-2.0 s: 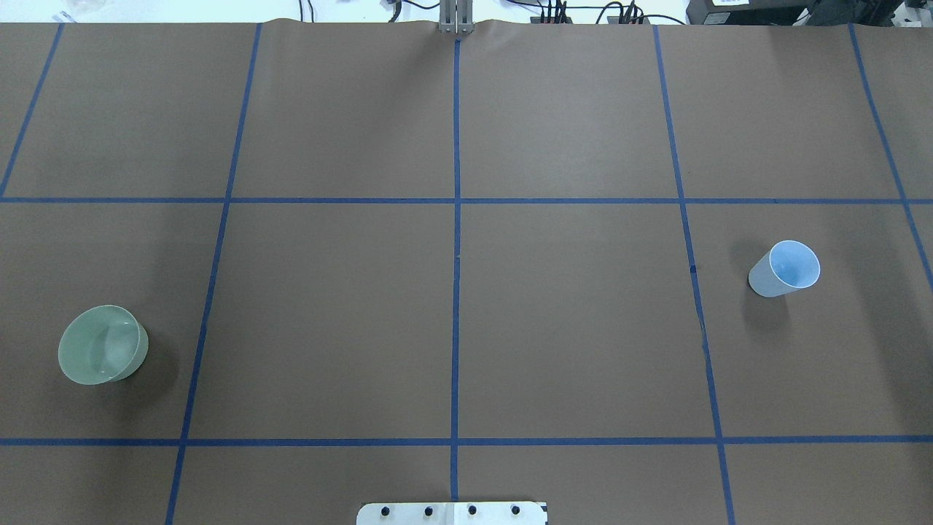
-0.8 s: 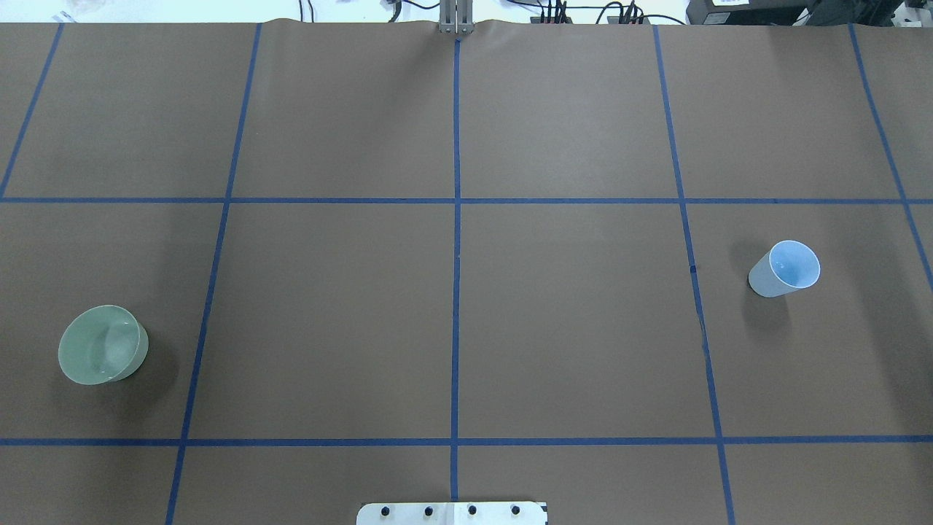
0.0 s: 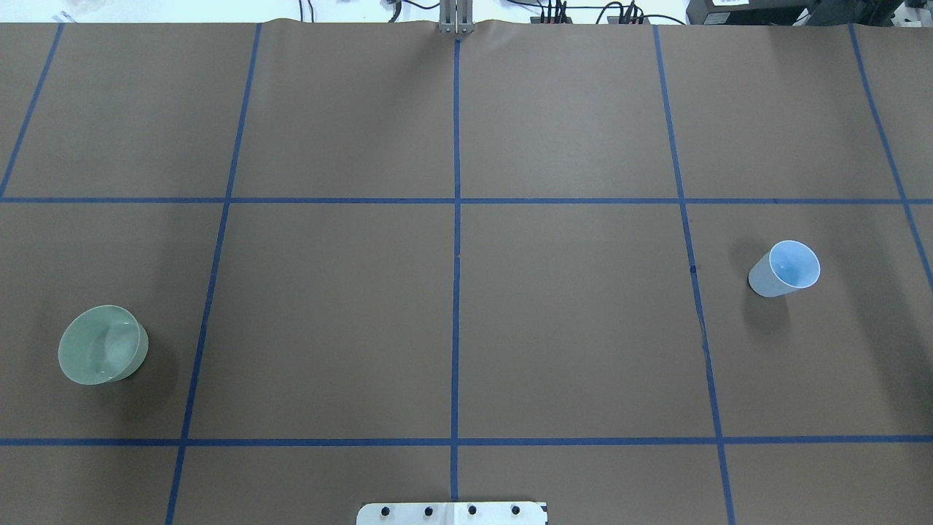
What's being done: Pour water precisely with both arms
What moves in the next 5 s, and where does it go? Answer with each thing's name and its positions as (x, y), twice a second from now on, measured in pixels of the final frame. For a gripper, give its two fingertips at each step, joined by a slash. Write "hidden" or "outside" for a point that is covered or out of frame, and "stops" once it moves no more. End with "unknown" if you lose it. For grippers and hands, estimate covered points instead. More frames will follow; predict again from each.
pale green bowl: (103, 346) (103, 346) (103, 346) (103, 346) (103, 346) (103, 346) (107, 345) (117, 343) (135, 337) (237, 286) (363, 261)
robot's left gripper: outside outside outside outside/(24, 256) (27, 286)/(71, 299) (31, 321)/(75, 338) (46, 332)/(81, 346) (68, 341)/(73, 343) (103, 327)/(104, 327) (202, 275)/(203, 276) (335, 255)/(336, 255)

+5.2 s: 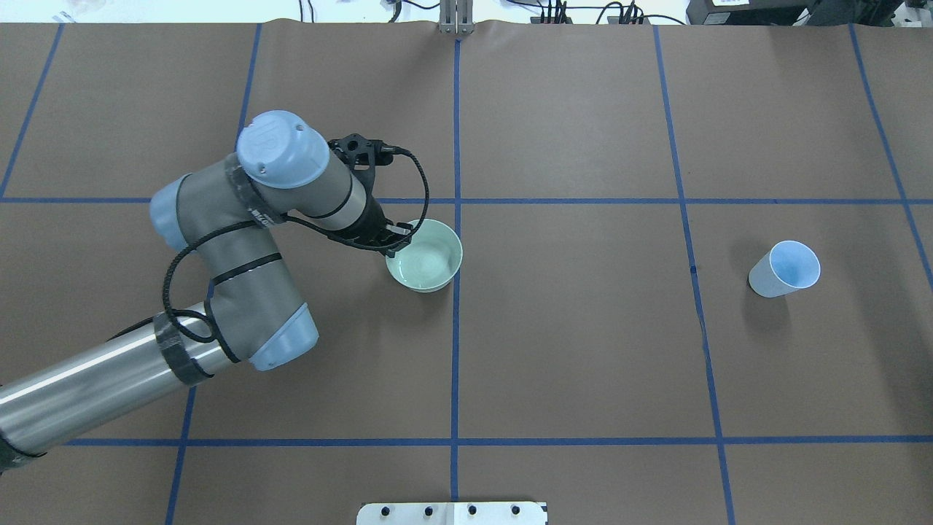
pale green bowl: (424, 255) (437, 257) (449, 260) stops
robot's left gripper: (388, 252)/(389, 253) (415, 255)/(416, 255) (402, 247)/(435, 249) (314, 195)/(367, 206) (106, 138)/(160, 165) outside outside outside stops
robot's right gripper: outside outside outside outside outside (912, 204)/outside (809, 230)/(871, 245) (756, 266)/(818, 282) (756, 281)/(816, 297) (744, 279)/(801, 294) (746, 277)/(803, 291)

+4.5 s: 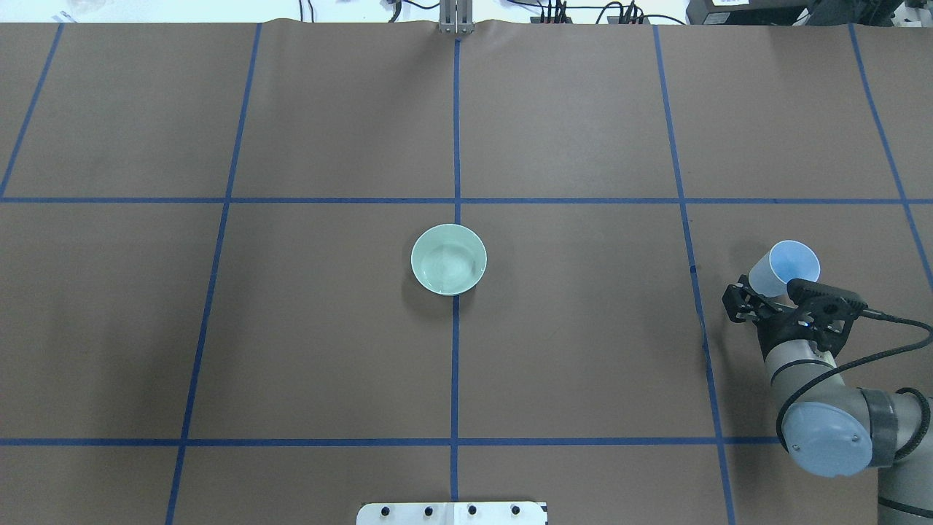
light blue cup: (784, 268) (784, 268) (784, 268) (785, 267) (787, 259) (783, 242) (753, 211) (706, 202) (647, 219) (592, 235) (551, 241)
robot's right gripper: (744, 279)/(801, 294) (746, 277)/(803, 290) (753, 270)/(810, 284) (754, 262)/(810, 277) (759, 254)/(804, 267) (758, 235)/(800, 247) (725, 207)/(768, 215) (673, 205)/(716, 201) (619, 236)/(655, 216) (573, 257)/(597, 224) (540, 266)/(560, 233)

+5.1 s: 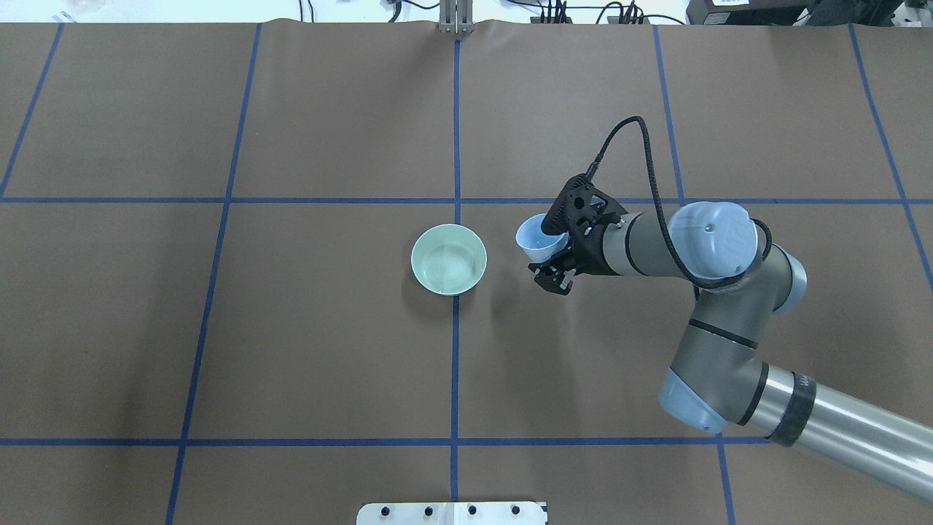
light blue cup: (544, 242) (520, 243) (497, 245) (484, 252) (477, 257) hidden hidden hidden (475, 282) (474, 277) (468, 260)
robot's right gripper: (535, 267)/(555, 234) (509, 262)/(532, 231) (482, 263)/(511, 235) (466, 270)/(497, 242) (466, 277)/(498, 248) (468, 284)/(501, 255) (461, 294)/(493, 265) (467, 304)/(500, 273) (467, 304)/(499, 272) (469, 301)/(502, 269) (456, 289)/(490, 257)

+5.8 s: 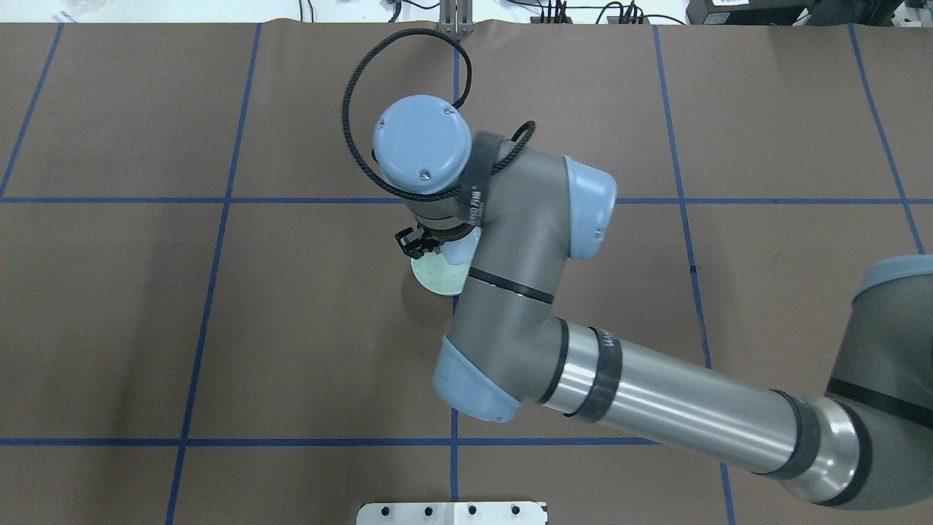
light blue cup: (458, 233) (499, 207) (566, 178) (655, 183) (717, 206) (767, 226) (810, 242) (819, 243) stops
robot's right gripper: (438, 247)/(477, 224) (477, 218)/(522, 200) (539, 189)/(586, 178) (624, 190)/(671, 187) (690, 206)/(735, 209) (738, 223)/(783, 227) (782, 238)/(824, 243) (789, 236)/(841, 242) (810, 216)/(869, 225) (826, 195)/(889, 204) (835, 172)/(899, 178)

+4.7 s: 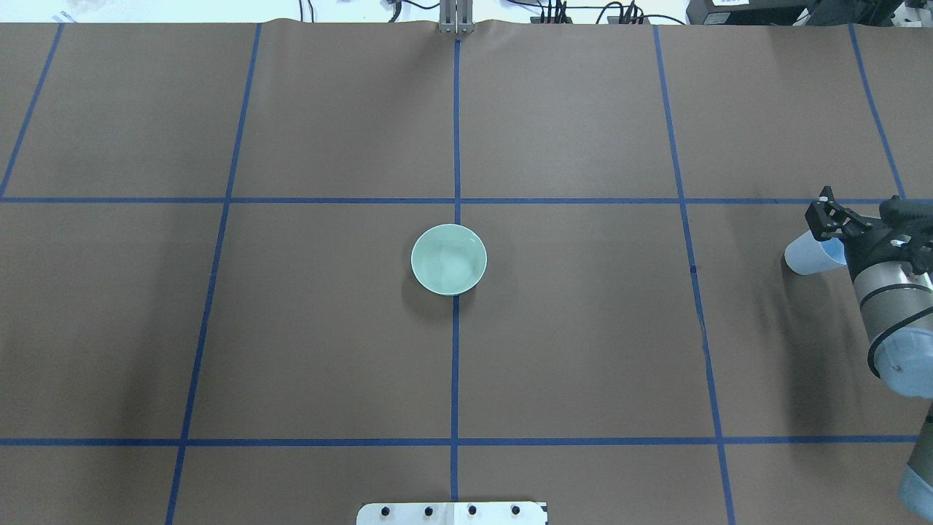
robot's left gripper: outside outside outside outside (70, 114)/(128, 111) (217, 159)/(271, 164) (303, 219)/(358, 215) (367, 253)/(421, 246) (386, 266)/(424, 260) (415, 268)/(420, 267) (422, 264)/(423, 264)
robot's right gripper: (828, 189)/(891, 198) (845, 167)/(910, 170) outside outside outside outside outside stops

